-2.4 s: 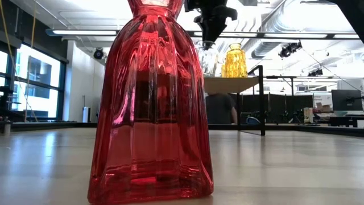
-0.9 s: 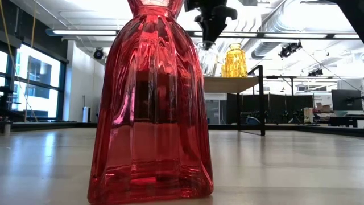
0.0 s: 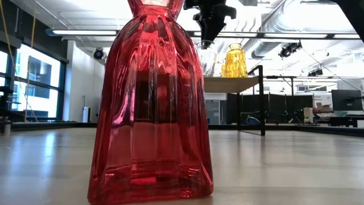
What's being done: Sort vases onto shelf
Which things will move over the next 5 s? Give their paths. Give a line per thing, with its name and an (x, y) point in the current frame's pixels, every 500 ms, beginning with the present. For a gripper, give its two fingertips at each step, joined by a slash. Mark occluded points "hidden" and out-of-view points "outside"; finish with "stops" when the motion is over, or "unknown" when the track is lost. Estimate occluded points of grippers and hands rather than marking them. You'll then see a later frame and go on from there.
robot's left gripper: outside outside (74, 12)/(70, 3) (68, 35)/(64, 27) stops

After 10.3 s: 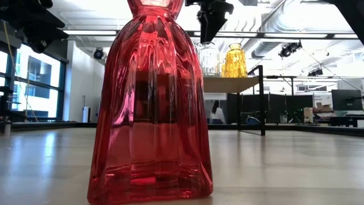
robot's right gripper: (206, 44)/(202, 43) (207, 40)/(203, 40) (212, 33)/(210, 34) (212, 27)/(210, 28) (224, 37)/(223, 39) (219, 46)/(218, 47) (213, 47)/(212, 49) (211, 48)/(210, 49) (223, 32)/(221, 34) (231, 15)/(230, 18) outside

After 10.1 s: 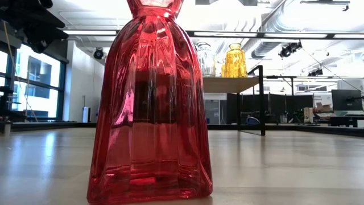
purple glass vase: hidden hidden hidden hidden hidden (363, 97) (313, 73) (243, 54) (202, 47) (182, 37) (176, 31)
robot's right gripper: outside outside outside outside outside outside (334, 6)/(334, 6) (252, 19)/(252, 19) (217, 16)/(217, 16) (197, 9)/(197, 9) (189, 15)/(189, 15)

